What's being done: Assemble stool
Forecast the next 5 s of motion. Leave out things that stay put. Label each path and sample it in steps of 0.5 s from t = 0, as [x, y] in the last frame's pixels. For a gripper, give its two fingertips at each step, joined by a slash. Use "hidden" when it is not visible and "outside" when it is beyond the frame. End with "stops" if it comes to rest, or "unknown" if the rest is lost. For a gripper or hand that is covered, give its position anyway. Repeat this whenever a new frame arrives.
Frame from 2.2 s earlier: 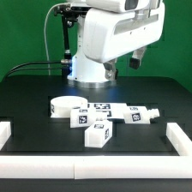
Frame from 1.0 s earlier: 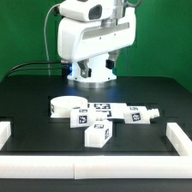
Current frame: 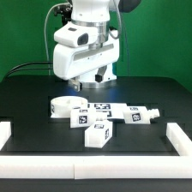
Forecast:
round white stool seat: [69, 107] [69, 107] [69, 107] [70, 107] [70, 107] [70, 107] [66, 108] [61, 111] [70, 114] [83, 117] [95, 119]
gripper: [80, 88]/[97, 81] [72, 91]/[91, 85] [69, 103]/[89, 96] [67, 103]/[88, 97] [68, 100]/[89, 95] [67, 109]/[88, 103] [69, 110]/[85, 107] [77, 109]/[78, 108] [81, 97]/[82, 97] [105, 94]/[106, 93] [112, 113]/[114, 113]

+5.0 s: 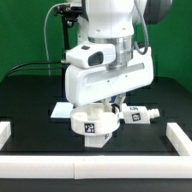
round white stool seat: [95, 119] [115, 126] [131, 133] [145, 141] [154, 148] [153, 149] stops
gripper: [112, 113]/[114, 113] [133, 115]/[134, 115] [144, 124]/[145, 124] [162, 134]/[163, 133] [164, 142]/[164, 141] [158, 137]/[166, 130] [159, 122]/[175, 112] [155, 114]/[176, 108] [150, 112]/[171, 106] [137, 111]/[162, 106] [131, 106]/[160, 105]

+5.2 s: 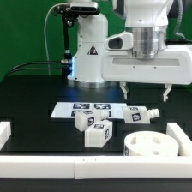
white stool leg: [139, 115] [139, 115] [139, 115] [140, 115] [141, 116] [147, 118] [148, 119] [148, 119] [148, 119] [145, 118] [142, 116]
gripper: [132, 100]/[160, 101] [135, 100]/[160, 103] [136, 95]/[154, 101] [132, 107]/[147, 114] [132, 107]/[146, 114] [139, 110]/[140, 111] [141, 101]/[141, 101] [134, 98]/[145, 102] [134, 108]/[149, 117] [138, 114]/[151, 121] [139, 114]/[149, 118]

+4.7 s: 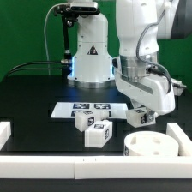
white stool leg: [143, 117] [141, 115] [141, 112] [146, 113] [147, 115] [147, 115] [146, 115] [146, 115] [146, 115] [147, 108] [147, 96]
gripper: [140, 115]/[148, 120] [138, 112]/[149, 115] [137, 110]/[149, 113] [141, 115]/[154, 114] [132, 110]/[158, 110] [135, 109]/[163, 108] [128, 112]/[154, 112] [138, 115]/[165, 117] [136, 116]/[163, 119] [142, 117]/[156, 118] [140, 99]/[155, 99]

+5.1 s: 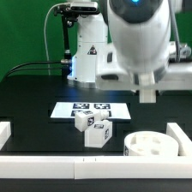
white stool leg: [148, 93] [152, 93] [153, 94] [153, 98] [154, 97] [152, 109] [148, 119] [145, 124] [145, 126] stops
gripper: [141, 93]/[157, 93] [145, 96]/[161, 95] [144, 89]/[162, 87] [138, 85]/[157, 83] [144, 85]/[163, 84] [142, 101]/[161, 100] [136, 103]/[155, 103] [134, 111]/[153, 110] [136, 111]/[155, 111] [135, 112]/[155, 111] [128, 113]/[163, 112]

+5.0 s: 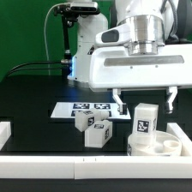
round white stool seat: [155, 148] [155, 148] [155, 148] [154, 148] [152, 147] [153, 144] stops
white stool leg: [145, 126] [145, 126] [146, 127] [146, 127] [149, 127] [157, 127] [165, 128] [167, 129] stops
gripper: [128, 113]/[163, 112] [131, 116]/[168, 113] [131, 115]/[168, 113] [133, 116]/[165, 116] [142, 115]/[159, 117] [158, 115]/[166, 121] [167, 115]/[167, 122] [166, 109]/[173, 121] [163, 105]/[188, 113] [158, 109]/outside [153, 113]/[187, 107]

